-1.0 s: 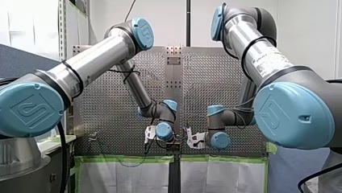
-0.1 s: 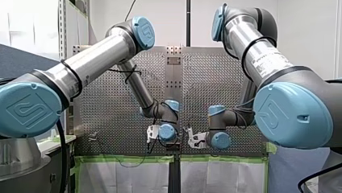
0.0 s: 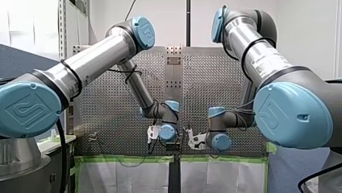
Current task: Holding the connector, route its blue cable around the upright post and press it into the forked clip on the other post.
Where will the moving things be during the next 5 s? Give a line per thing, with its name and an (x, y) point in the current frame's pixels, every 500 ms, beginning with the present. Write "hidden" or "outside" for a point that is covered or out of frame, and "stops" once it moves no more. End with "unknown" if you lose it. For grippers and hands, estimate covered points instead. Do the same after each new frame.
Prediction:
thin blue cable with connector: (148, 151) (148, 151) (148, 151) (149, 151) (150, 149) (152, 147) (153, 145) (155, 144) (156, 142) (156, 141) (157, 140)
robot's right gripper: (202, 138) (203, 139) (204, 135) (208, 133) (211, 133) (214, 132) (217, 132) (220, 132) stops

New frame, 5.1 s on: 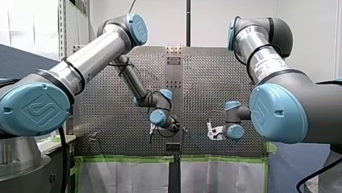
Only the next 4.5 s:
thin blue cable with connector: (158, 139) (159, 138) (160, 136) (162, 133) (163, 129) (163, 122) (160, 115) (158, 109) (157, 105) (158, 104)
robot's left gripper: (178, 128) (182, 129) (185, 129) (188, 128) (194, 119) (189, 109) (180, 98) (169, 88) (157, 85) (149, 100)
robot's right gripper: (221, 131) (221, 131) (221, 131) (221, 131) (221, 131) (220, 131) (220, 131) (220, 131) (221, 131) (230, 124)

